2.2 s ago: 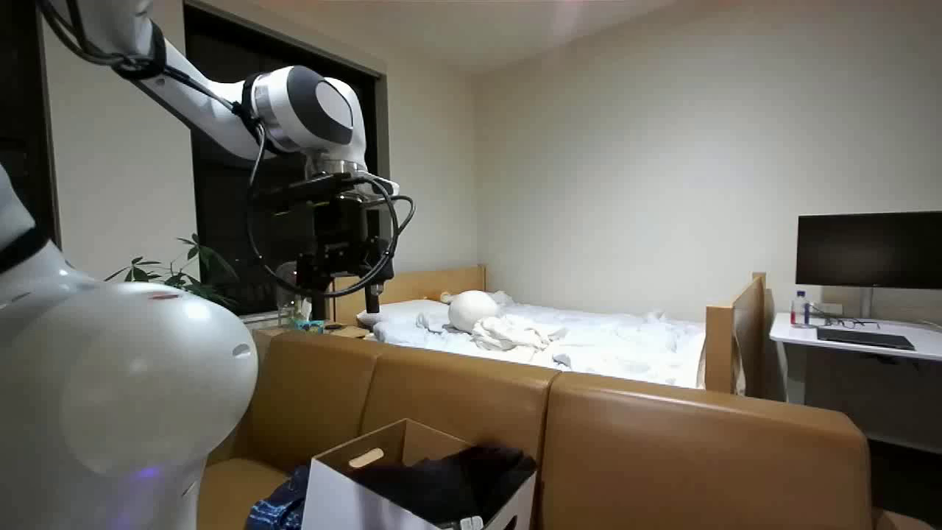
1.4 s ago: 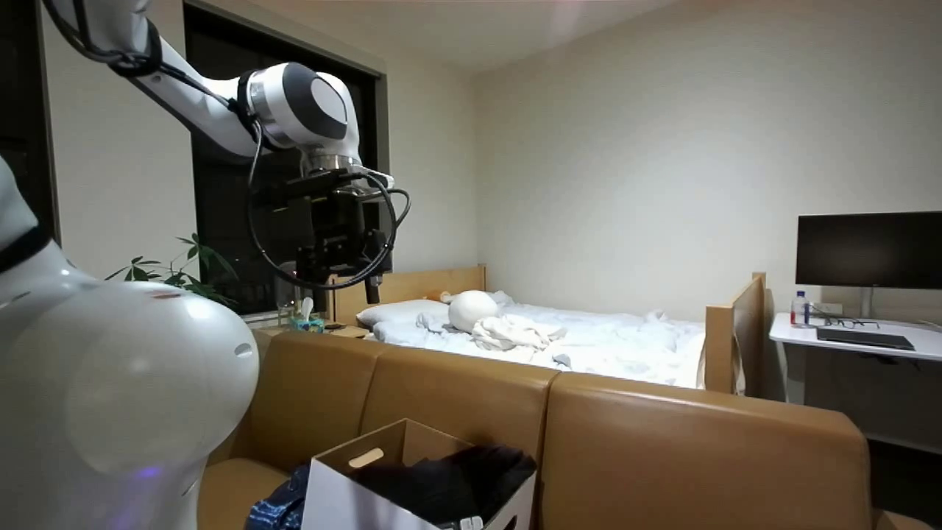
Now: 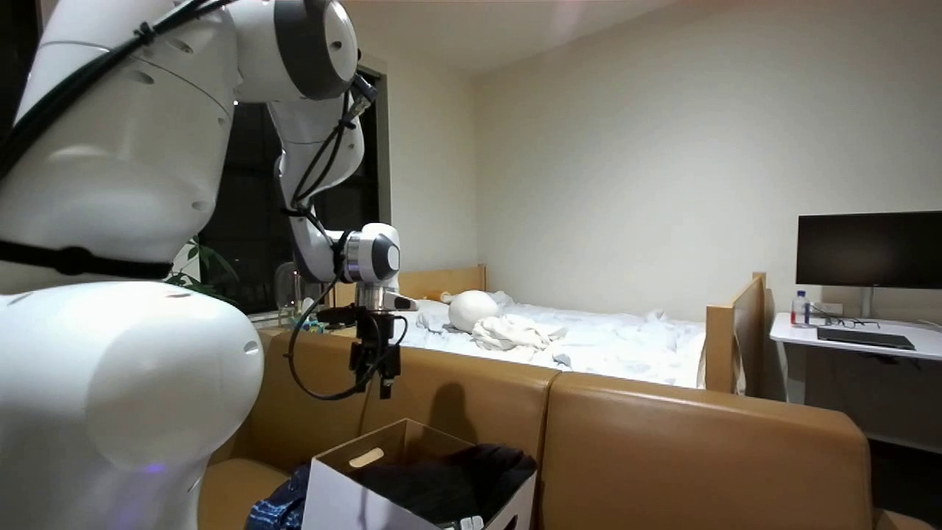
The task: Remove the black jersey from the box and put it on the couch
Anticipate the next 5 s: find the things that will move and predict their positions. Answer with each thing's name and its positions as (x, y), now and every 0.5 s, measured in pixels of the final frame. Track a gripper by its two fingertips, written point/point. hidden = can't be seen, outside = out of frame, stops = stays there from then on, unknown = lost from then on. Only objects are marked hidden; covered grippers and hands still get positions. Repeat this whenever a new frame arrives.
black jersey: (445, 492) (445, 492) (445, 492) (445, 492) (445, 492) (442, 488) (439, 484) (438, 476) (435, 463) (434, 451) (432, 443)
gripper: (384, 398)/(361, 393) (427, 413)/(404, 405) (397, 461)/(374, 446) (396, 500)/(376, 486) (383, 504)/(369, 495) (377, 498)/(374, 495) (399, 457)/(398, 456) (413, 414)/(412, 413) (413, 383)/(412, 383) (410, 344)/(409, 344) (404, 341)/(403, 341)

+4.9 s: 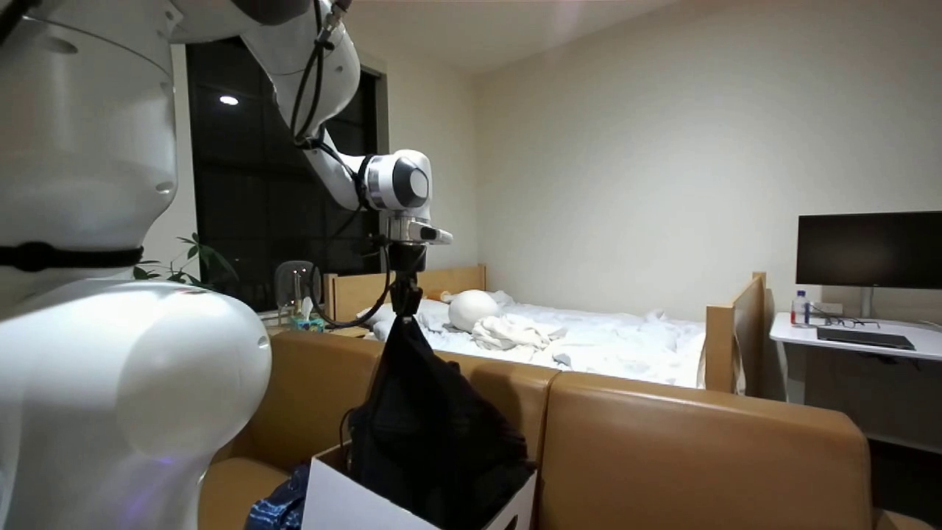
black jersey: (433, 442) (437, 435) (471, 416) (563, 410) (716, 403) (783, 391) (780, 356) (772, 319) (758, 302) (704, 412) (653, 511)
gripper: (404, 336)/(403, 335) (418, 333)/(418, 333) (456, 271)/(456, 270) (527, 209)/(528, 209) (730, 202)/(732, 201) (879, 156)/(883, 155) outside outside (761, 69)/(765, 68) (696, 257)/(699, 257) (664, 349)/(675, 345)

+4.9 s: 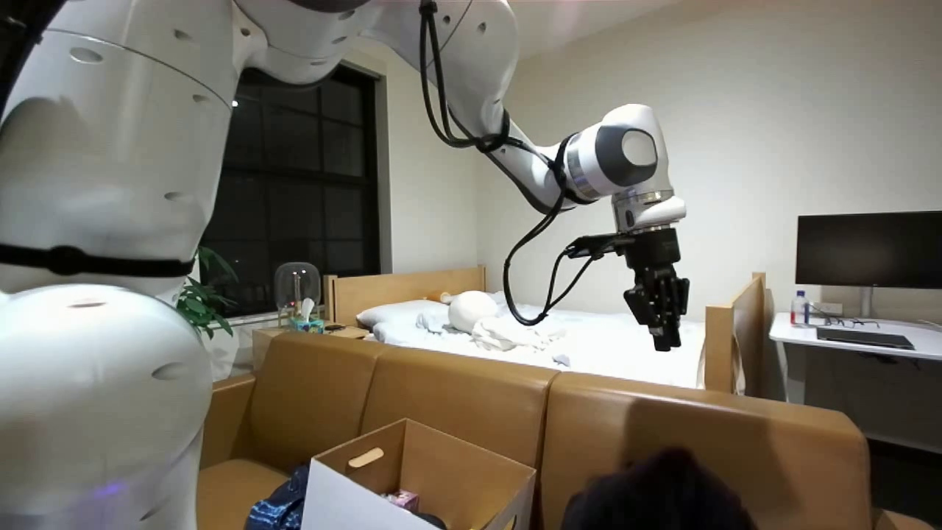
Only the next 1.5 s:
black jersey: (658, 508) (633, 526) stops
gripper: (665, 351)/(674, 347) (647, 289)/(664, 277) (536, 265)/(551, 257) (525, 279)/(538, 270)

